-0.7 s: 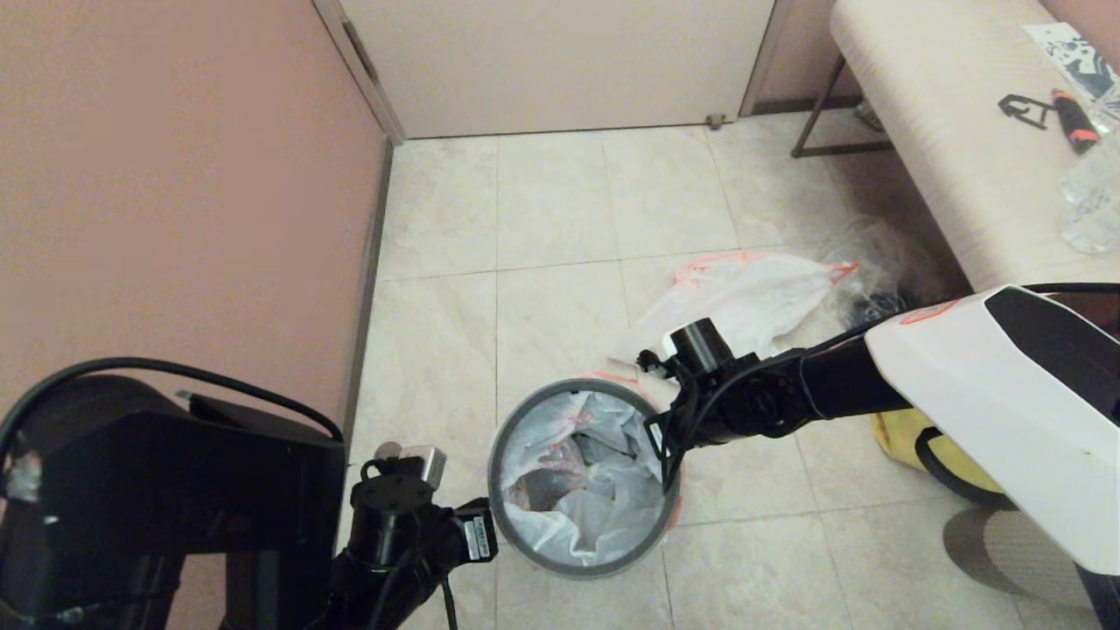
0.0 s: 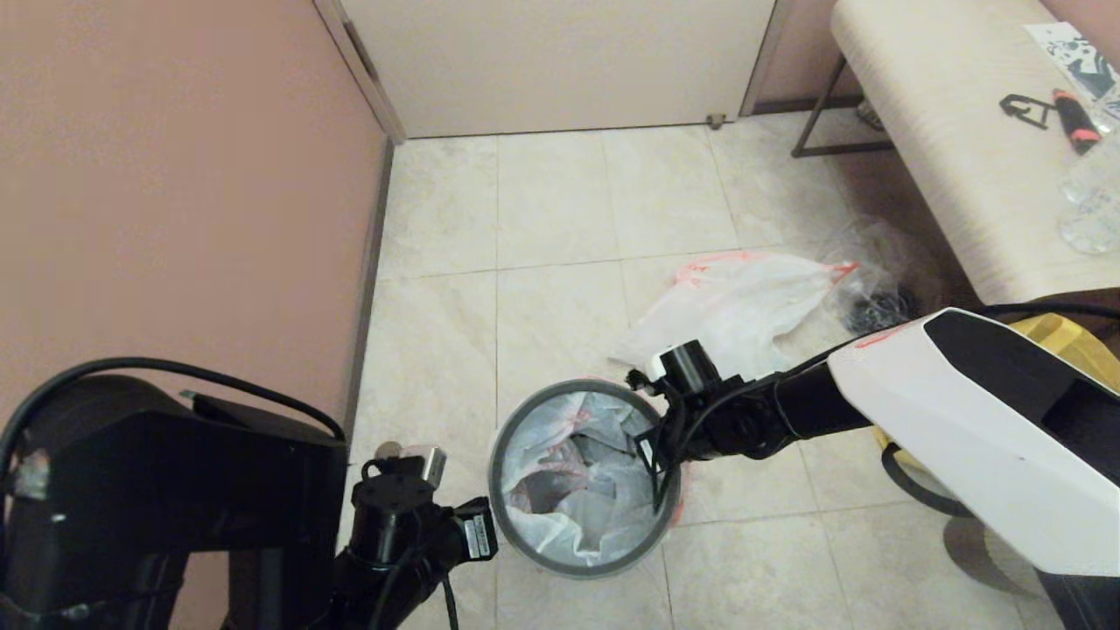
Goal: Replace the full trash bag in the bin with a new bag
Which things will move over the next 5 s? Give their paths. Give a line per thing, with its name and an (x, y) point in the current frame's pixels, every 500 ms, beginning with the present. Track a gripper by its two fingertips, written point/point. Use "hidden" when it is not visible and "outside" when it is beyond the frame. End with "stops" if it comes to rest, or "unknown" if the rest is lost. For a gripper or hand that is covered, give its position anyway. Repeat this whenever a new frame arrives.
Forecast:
robot's left gripper: (481, 506)/(482, 506) (484, 500)/(485, 500) (520, 474)/(521, 474) (516, 453)/(517, 453) (516, 462)/(517, 462) (517, 435)/(517, 435) (476, 360)/(477, 360) (335, 365)/(337, 365) (79, 330)/(82, 330) outside outside
robot's right gripper: (644, 443)/(674, 430) (626, 454)/(681, 437) (657, 443)/(658, 443) (660, 442)/(661, 442) (664, 457)/(664, 457) (677, 433)/(678, 433) (778, 385)/(779, 385) (960, 388)/(962, 388) outside outside outside

